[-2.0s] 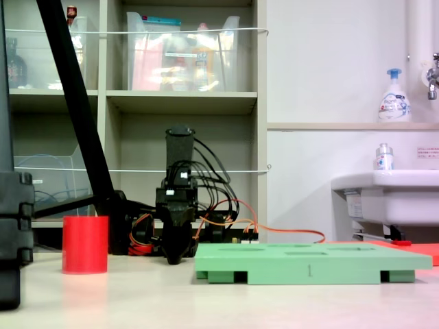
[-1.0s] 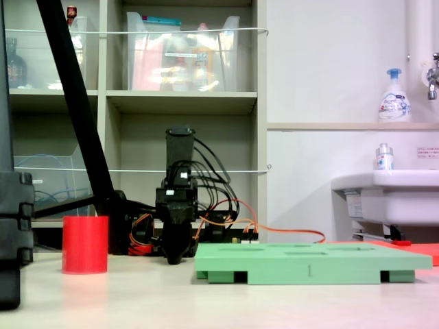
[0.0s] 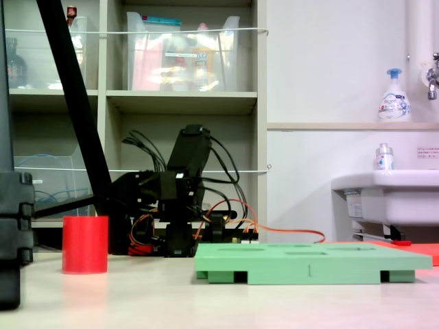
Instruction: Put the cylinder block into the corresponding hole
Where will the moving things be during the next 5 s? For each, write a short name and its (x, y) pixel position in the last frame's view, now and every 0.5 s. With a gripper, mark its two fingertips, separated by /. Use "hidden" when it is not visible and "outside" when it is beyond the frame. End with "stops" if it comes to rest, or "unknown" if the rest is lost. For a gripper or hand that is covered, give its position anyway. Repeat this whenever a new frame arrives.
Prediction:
red cylinder block: (85, 245) (85, 245) (85, 245) (81, 245) (77, 245) (73, 246) (67, 246) (61, 246) (54, 247) (54, 246) (58, 243)
gripper: (118, 250)/(144, 211) (112, 271)/(143, 218) (93, 289)/(123, 234) (88, 299)/(108, 263) (94, 299)/(112, 267) (83, 303)/(109, 256) (76, 294)/(96, 258) (72, 301)/(98, 255) (50, 298)/(79, 248) (40, 303)/(72, 251) (45, 301)/(71, 256)

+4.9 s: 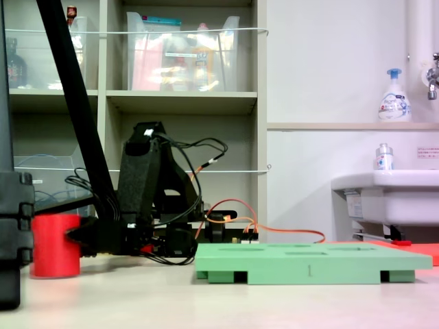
red cylinder block: (55, 246) (71, 229) (112, 189) (189, 168) (229, 192) (235, 222) (244, 225) (244, 235) (243, 242) stops
gripper: (42, 299)/(69, 254) (54, 291)/(79, 249) (90, 231)/(122, 188) (190, 208)/(221, 166) (224, 239)/(254, 198) (225, 264)/(257, 223) (238, 270)/(270, 228) (225, 287)/(266, 236) (217, 221)/(243, 180) (184, 245)/(191, 204) (180, 291)/(175, 267)

